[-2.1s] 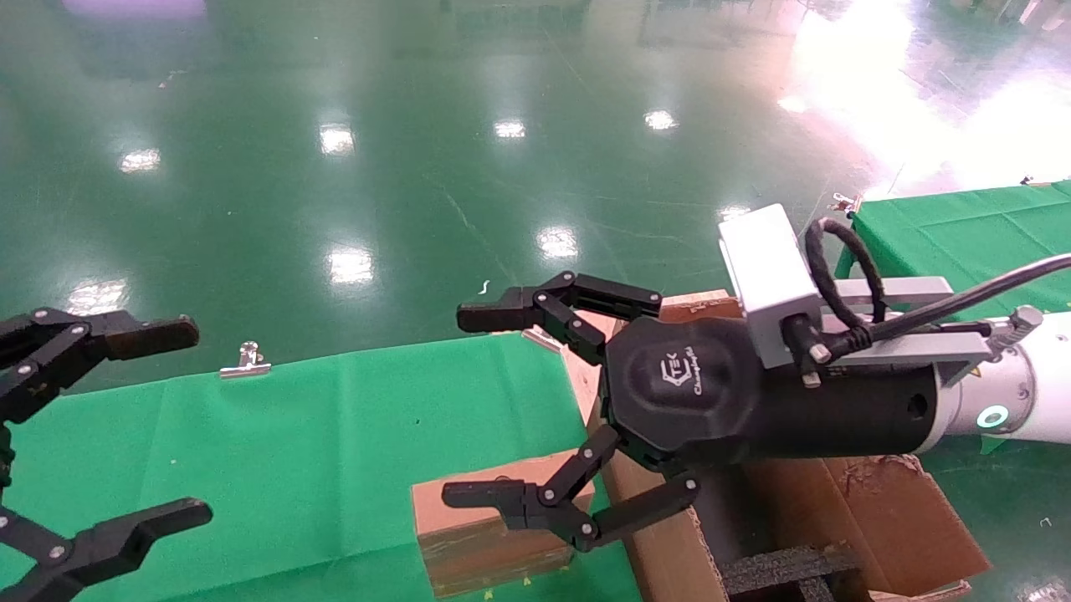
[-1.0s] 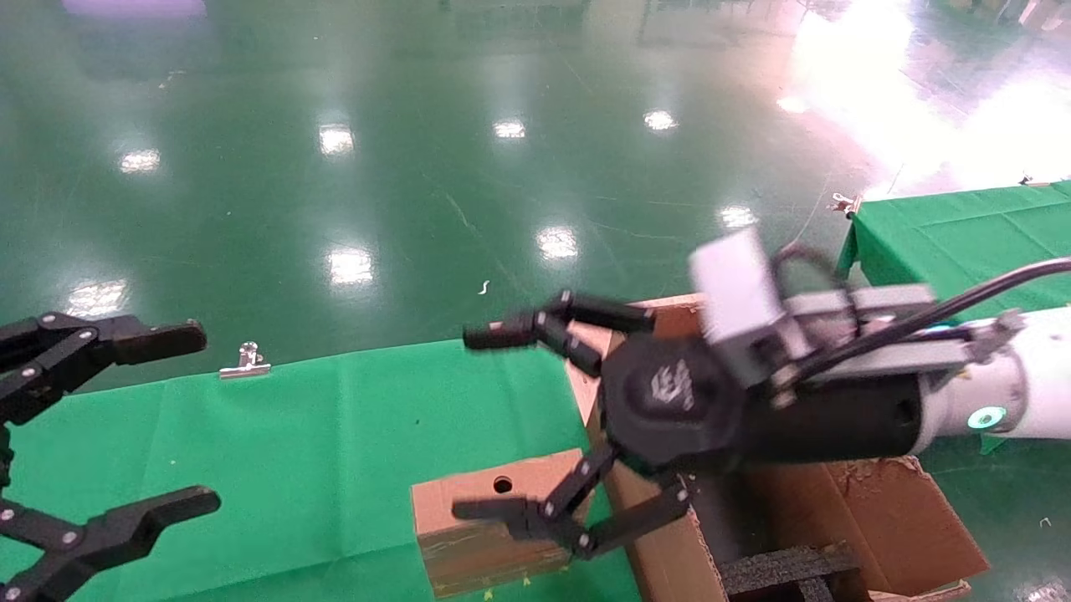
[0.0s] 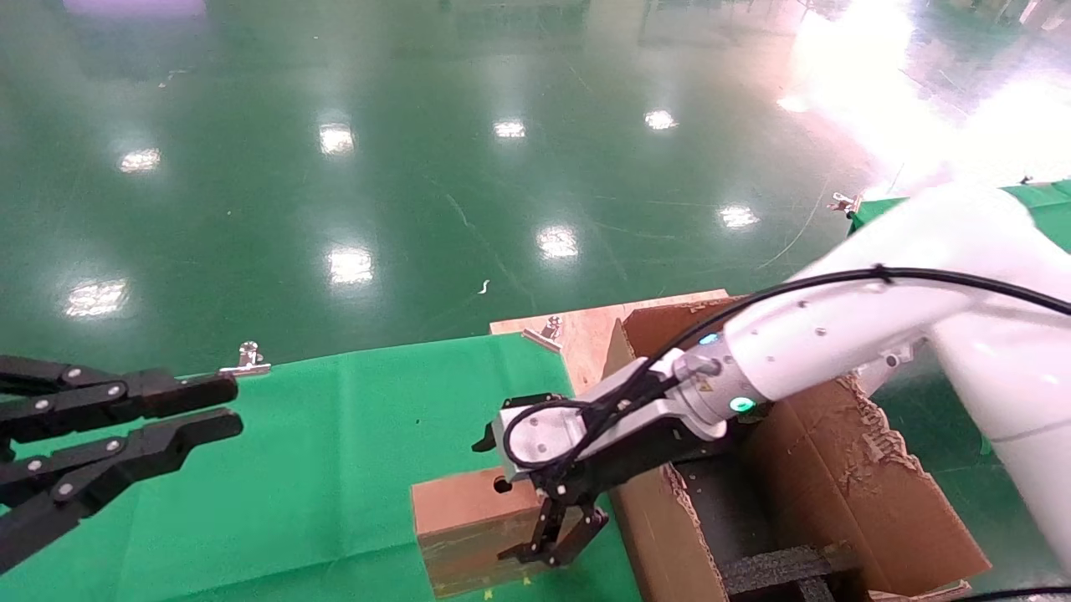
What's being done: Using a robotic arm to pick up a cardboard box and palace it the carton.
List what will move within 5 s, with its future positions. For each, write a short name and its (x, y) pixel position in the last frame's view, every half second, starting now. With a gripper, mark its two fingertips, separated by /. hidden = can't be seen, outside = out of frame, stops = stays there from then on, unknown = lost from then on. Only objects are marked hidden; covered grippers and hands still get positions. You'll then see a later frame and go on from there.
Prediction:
small cardboard box: (502, 520) (502, 520) (502, 520) (503, 521) (499, 477) (503, 372) (590, 303) (749, 315) (825, 370) (818, 399) (841, 416)
robot's left gripper: (152, 438)/(147, 392) (153, 419)/(152, 408) (153, 425)/(150, 402) (148, 455)/(139, 379) (128, 494)/(115, 356) (118, 509)/(104, 349) stops
robot's right gripper: (501, 539)/(481, 453) (526, 531)/(498, 455) (527, 533)/(499, 460) (519, 526)/(497, 470) (507, 497)/(497, 471) (511, 357)/(505, 338) (577, 273)/(574, 255) (746, 271)/(746, 256) (839, 338)/(840, 325) (836, 359)/(837, 347) (849, 385)/(855, 377)

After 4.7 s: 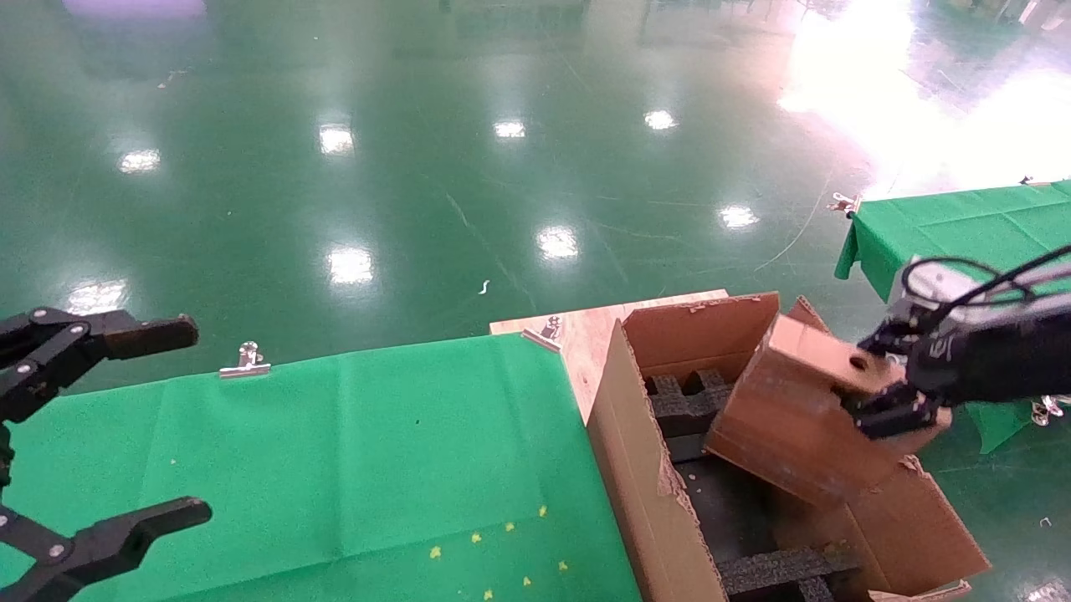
small cardboard box: (823, 413) (853, 418) (842, 418) (855, 431) (853, 442) (827, 451) (812, 465) (802, 478) (800, 483) (798, 479) (784, 486)
robot's right gripper: (836, 373)/(839, 363) (857, 382)/(863, 375) (865, 385)/(872, 379) (886, 405)/(895, 401) (870, 413)/(880, 410) (837, 427)/(846, 424) (810, 450)/(819, 447) (797, 471)/(804, 468) (793, 479)/(801, 475) (788, 470)/(807, 462) (768, 427)/(807, 411)

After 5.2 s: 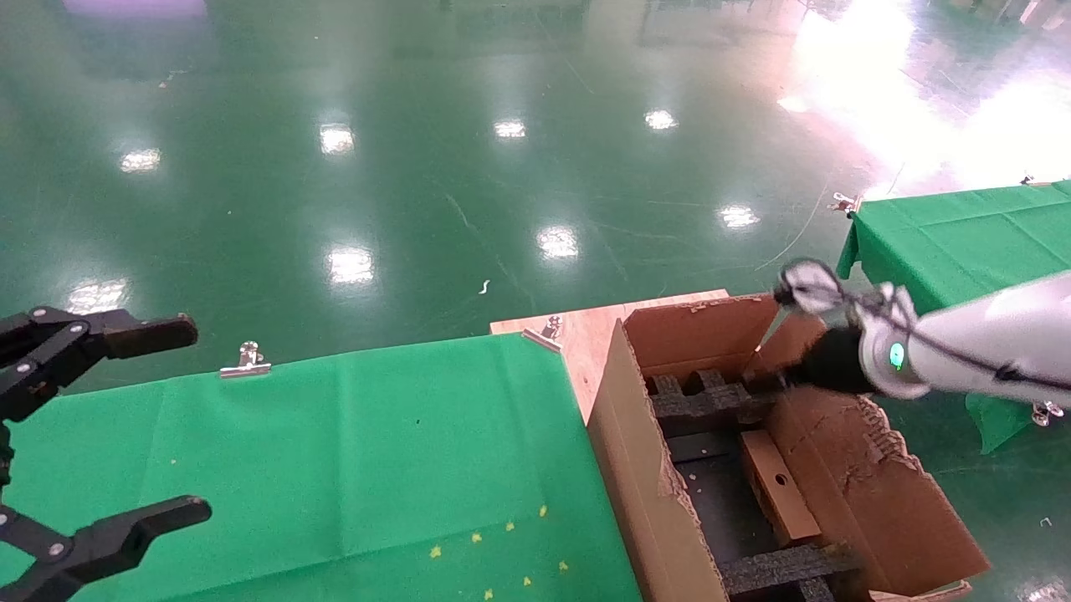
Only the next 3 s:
robot's right gripper: (749, 386)/(794, 367) (678, 301)/(730, 276) (653, 311)/(703, 284) (587, 359)/(629, 320) (521, 402)/(553, 344) (472, 438)/(491, 345) (470, 463)/(475, 323)

